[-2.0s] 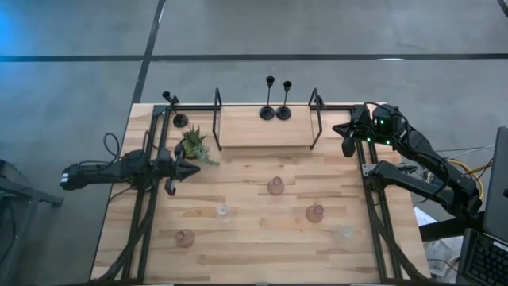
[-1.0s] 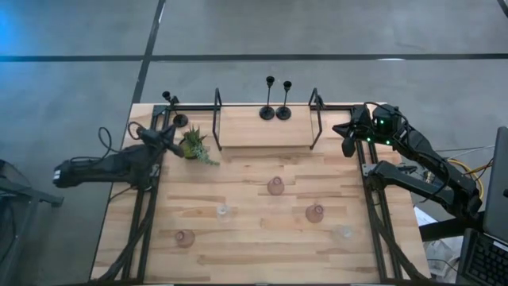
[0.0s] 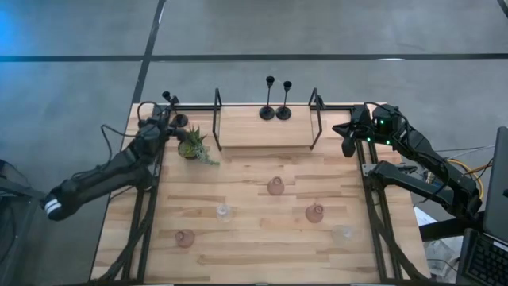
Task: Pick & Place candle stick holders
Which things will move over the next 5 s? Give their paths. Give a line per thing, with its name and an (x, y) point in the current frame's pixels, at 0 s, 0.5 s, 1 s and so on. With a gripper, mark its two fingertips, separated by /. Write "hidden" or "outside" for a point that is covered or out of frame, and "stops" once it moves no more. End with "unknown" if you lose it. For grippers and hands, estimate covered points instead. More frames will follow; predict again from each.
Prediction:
robot's left gripper: (173, 117)/(179, 119) (173, 115)/(179, 116) (174, 112)/(180, 113) (172, 111)/(178, 112) (172, 110)/(178, 111) (175, 110)/(176, 110) (181, 113)/(181, 113) (172, 113)/(172, 113) (185, 114)/(185, 114) (194, 111)/(194, 111) (186, 109)/(190, 109)

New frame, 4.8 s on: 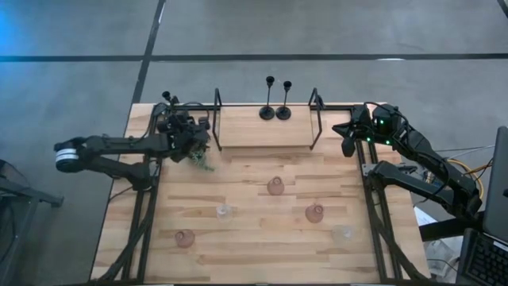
black metal candlestick holder: (175, 111) (175, 111) (175, 111) (175, 111) (175, 111) (176, 110) (179, 105) (182, 93) (196, 82) (224, 81) (236, 86)
robot's left gripper: (187, 110)/(188, 109) (184, 109)/(191, 108) (177, 109)/(188, 108) (176, 107)/(188, 105) (171, 104)/(183, 102) (174, 101)/(182, 99) (180, 99)/(180, 99) (177, 85)/(178, 85) (195, 67)/(196, 68) (228, 73)/(228, 73) (241, 77)/(241, 77)

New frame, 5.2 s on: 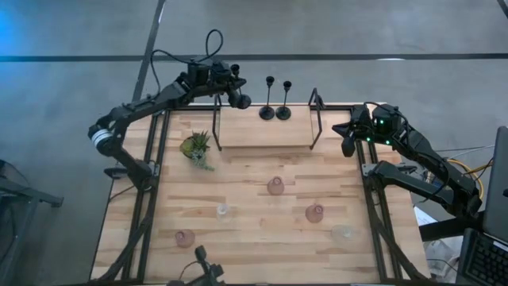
black metal candlestick holder: (240, 87) (244, 90) (244, 92) (245, 96) (246, 99) stops
robot's left gripper: (244, 78)/(244, 78) (249, 80)/(249, 80) (249, 83)/(249, 84) (249, 86)/(249, 86) (251, 91)/(252, 91) stops

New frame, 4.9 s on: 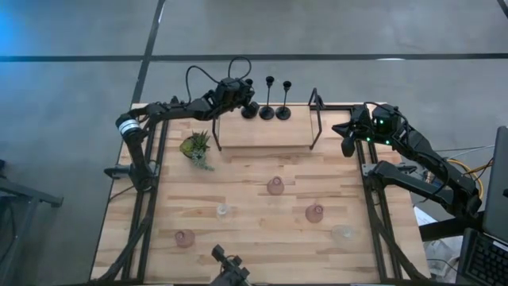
robot's left gripper: (254, 90)/(255, 90) (254, 90)/(254, 91) (254, 90)/(254, 91) (254, 90)/(254, 91) (254, 90)/(254, 90) (254, 91)/(255, 91) (253, 90)/(255, 92) (251, 89)/(257, 93) (248, 90)/(257, 97) (248, 92)/(257, 99) (248, 94)/(256, 101)

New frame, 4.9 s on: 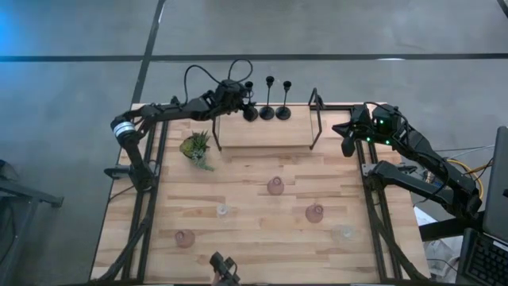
robot's left gripper: (248, 93)/(256, 101) (246, 94)/(254, 102) (240, 97)/(248, 106) (232, 97)/(241, 107) (219, 117)/(223, 131) (212, 143)/(215, 158) (206, 163)/(209, 178) (208, 191)/(208, 208) (218, 199)/(217, 214) (225, 212)/(222, 225) (225, 211)/(222, 224)

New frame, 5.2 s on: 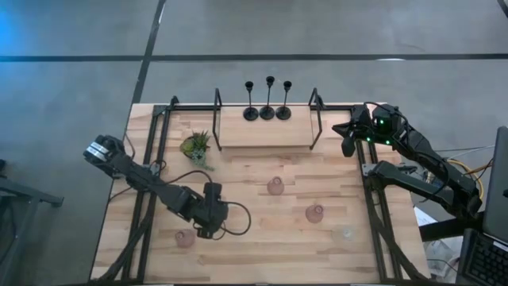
clear glass candle holder: hidden hidden hidden (240, 146) (238, 129) (239, 122) (238, 120) stops
robot's left gripper: (226, 209)/(223, 221) (226, 210)/(226, 212) (233, 195)/(232, 197) (240, 146)/(240, 148) (236, 123)/(236, 124) (238, 120)/(238, 121) (234, 116)/(234, 117) (233, 114)/(233, 115) (233, 113)/(233, 117) (232, 112)/(234, 118) (232, 108)/(234, 117)

